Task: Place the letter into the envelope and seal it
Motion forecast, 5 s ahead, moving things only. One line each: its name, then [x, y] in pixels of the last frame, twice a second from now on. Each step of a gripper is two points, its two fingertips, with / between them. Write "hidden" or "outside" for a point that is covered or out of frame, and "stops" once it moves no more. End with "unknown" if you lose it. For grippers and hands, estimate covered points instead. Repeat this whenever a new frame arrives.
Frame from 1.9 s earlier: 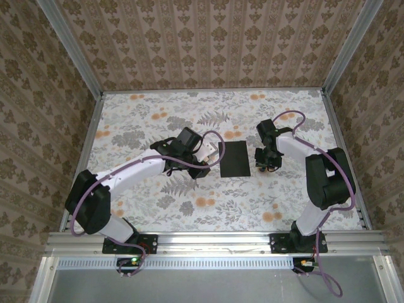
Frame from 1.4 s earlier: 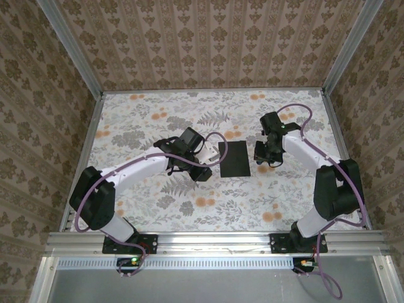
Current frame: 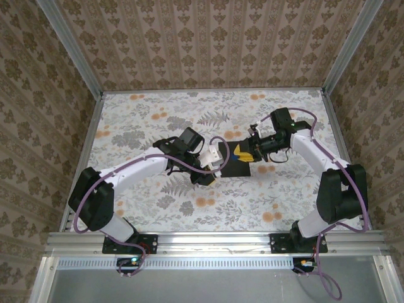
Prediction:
blue glue cap: [235, 157] [232, 164] [228, 168] [226, 170] [225, 170] [225, 170] [223, 171] [221, 171] [218, 170] [218, 170] [216, 174]
robot's right gripper: [235, 154]/[237, 157] [232, 160]/[234, 163] [228, 166]/[230, 170] [226, 166]/[228, 169] [225, 166]/[227, 169] [224, 166]/[227, 170] [222, 168]/[225, 171] [219, 170]/[222, 173] [217, 168]/[219, 170] [216, 167]/[219, 170] [213, 171]/[215, 174]

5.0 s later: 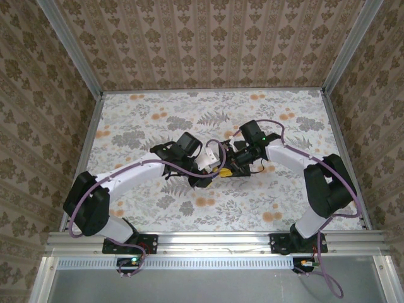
blue glue cap: [216, 174] [214, 172] [212, 172] [211, 172] [210, 173] [208, 172] [208, 171] [210, 167] [209, 154] [198, 146] hidden
blue and white glue stick: [198, 184] [198, 183] [198, 182] [197, 182] [196, 183] [196, 182] [197, 181] [201, 174] [204, 161] [195, 153] [184, 157]
robot's left gripper: [209, 178]/[211, 182] [207, 177]/[209, 180] [206, 176]/[208, 179] [206, 175]/[208, 179] [204, 177]/[206, 180] [202, 176]/[205, 179] [202, 175]/[204, 178] [207, 168]/[210, 171] [206, 159]/[208, 162] [195, 154]/[199, 155] [180, 155]/[185, 154]
robot's right gripper: [213, 171]/[215, 174] [211, 170]/[213, 172] [210, 169]/[212, 171] [209, 169]/[211, 171] [208, 170]/[210, 172] [206, 169]/[208, 171] [205, 168]/[207, 169] [207, 165]/[211, 168] [233, 147]/[236, 152] [241, 141]/[250, 149] [247, 139]/[263, 149]

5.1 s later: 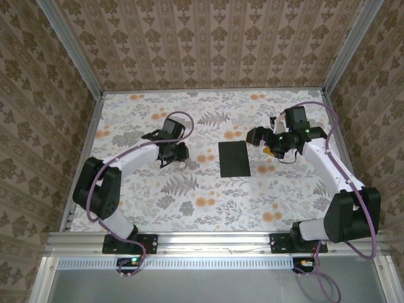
blue and white glue stick: [182, 158] [181, 162] [182, 164] [184, 166] [186, 168] [186, 163] stops
robot's left gripper: [180, 156]/[185, 155] [180, 162]/[184, 161] [180, 164]/[185, 163] [178, 164]/[186, 163] [177, 163]/[186, 161] [174, 155]/[187, 153] [154, 131]/[176, 128] [128, 135]/[152, 134] [124, 138]/[147, 138] [122, 139]/[145, 140] [123, 144]/[145, 145]
robot's right gripper: [247, 141]/[263, 150] [248, 145]/[265, 154] [249, 146]/[265, 155] [249, 146]/[266, 155] [249, 146]/[266, 155] [250, 145]/[267, 154] [256, 141]/[275, 150] [264, 137]/[284, 142] [272, 138]/[295, 139] [275, 142]/[297, 144] [273, 140]/[295, 142]

